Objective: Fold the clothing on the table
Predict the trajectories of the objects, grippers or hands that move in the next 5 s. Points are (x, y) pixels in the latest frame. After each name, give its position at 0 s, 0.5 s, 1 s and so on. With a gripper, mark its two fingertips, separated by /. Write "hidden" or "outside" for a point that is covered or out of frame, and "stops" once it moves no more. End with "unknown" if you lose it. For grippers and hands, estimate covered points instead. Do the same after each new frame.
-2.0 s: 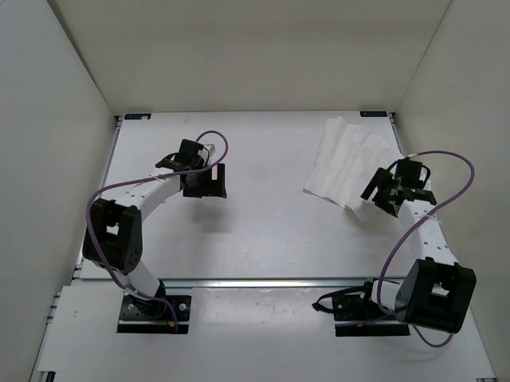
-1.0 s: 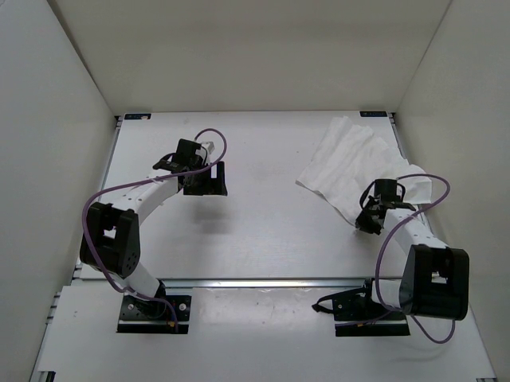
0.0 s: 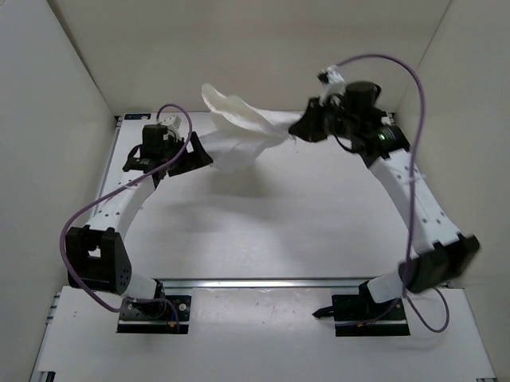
white pleated skirt: (243, 131) (250, 204) (249, 203) (249, 203) (263, 168) (279, 130) (280, 139) (269, 183) (265, 188) (271, 111) (269, 183)
robot's left gripper: (190, 166)/(212, 158) (201, 178)/(223, 172) (217, 234)/(237, 227) (226, 232)/(240, 226) (236, 217)/(236, 217) (230, 158)/(231, 158) (224, 72)/(225, 72) (212, 216)/(213, 216) (216, 207)/(216, 207) (220, 83)/(220, 83) (217, 201)/(217, 201)
robot's right gripper: (291, 131)/(291, 131) (304, 223)/(305, 223) (298, 210)/(298, 210) (294, 210)/(294, 210) (295, 205)/(295, 205) (322, 162)/(322, 162) (348, 87)/(348, 87) (308, 238)/(308, 238) (308, 203)/(308, 203) (321, 95)/(322, 95) (311, 214)/(311, 214)

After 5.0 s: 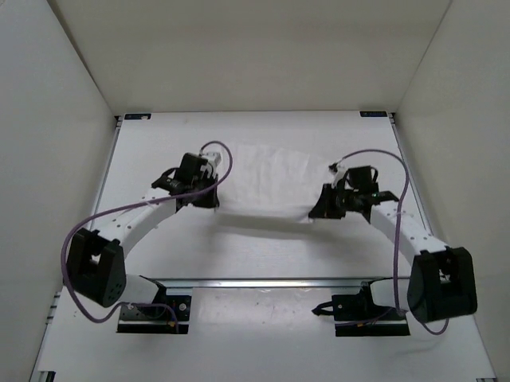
white pleated skirt: (269, 182) (264, 200) (261, 182) (257, 171) (262, 178) (266, 185) (273, 143) (260, 191) (254, 230) (259, 216) (263, 186)
robot's left gripper: (217, 202)/(217, 202) (218, 200)/(218, 200) (220, 177)/(220, 177) (220, 169)/(220, 169) (213, 197)/(213, 197) (212, 192)/(213, 192) (224, 117)/(224, 117) (221, 165)/(221, 165) (211, 208)/(211, 208) (211, 193)/(211, 193) (219, 127)/(219, 127)
robot's right gripper: (311, 214)/(311, 214) (311, 216)/(311, 216) (304, 172)/(304, 172) (300, 148)/(300, 148) (299, 213)/(299, 213) (304, 207)/(304, 207) (312, 120)/(312, 120) (315, 178)/(315, 178) (308, 222)/(308, 222) (300, 197)/(300, 197) (309, 146)/(309, 146)

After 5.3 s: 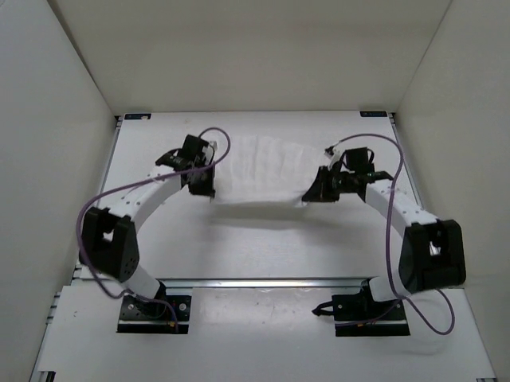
white pleated skirt: (265, 170) (254, 220) (253, 205) (253, 204) (253, 204) (254, 203) (261, 196) (270, 187) (272, 187) (271, 190) (266, 191)
robot's left gripper: (213, 194)/(213, 194) (209, 209)/(210, 209) (200, 189)/(222, 184) (215, 175)/(215, 175) (209, 200)/(214, 200) (204, 203)/(211, 203) (211, 202)/(211, 202) (240, 193)/(240, 193) (253, 191)/(253, 191) (254, 192)/(254, 192) (242, 194)/(244, 193)
robot's right gripper: (303, 199)/(304, 199) (301, 223)/(301, 223) (298, 188)/(303, 192) (307, 178)/(316, 181) (306, 205)/(322, 209) (303, 203)/(313, 204) (309, 200)/(309, 200) (303, 163)/(304, 163) (262, 184)/(262, 184) (248, 188)/(248, 188) (250, 170)/(255, 169)

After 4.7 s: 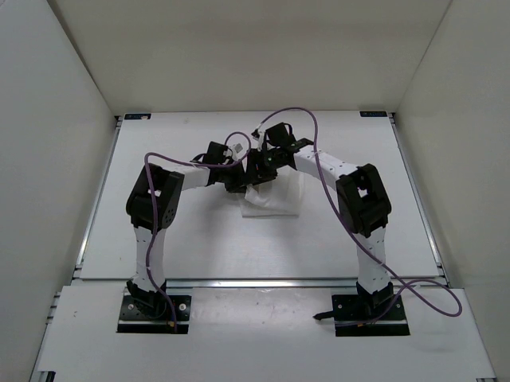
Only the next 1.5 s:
robot's left gripper: (253, 193)/(253, 193) (225, 187)/(236, 183) (244, 177)/(245, 177) (240, 204)/(246, 204)
robot's right gripper: (244, 185)/(250, 184) (263, 166)/(264, 166) (268, 198)/(268, 198) (270, 183)/(274, 184)

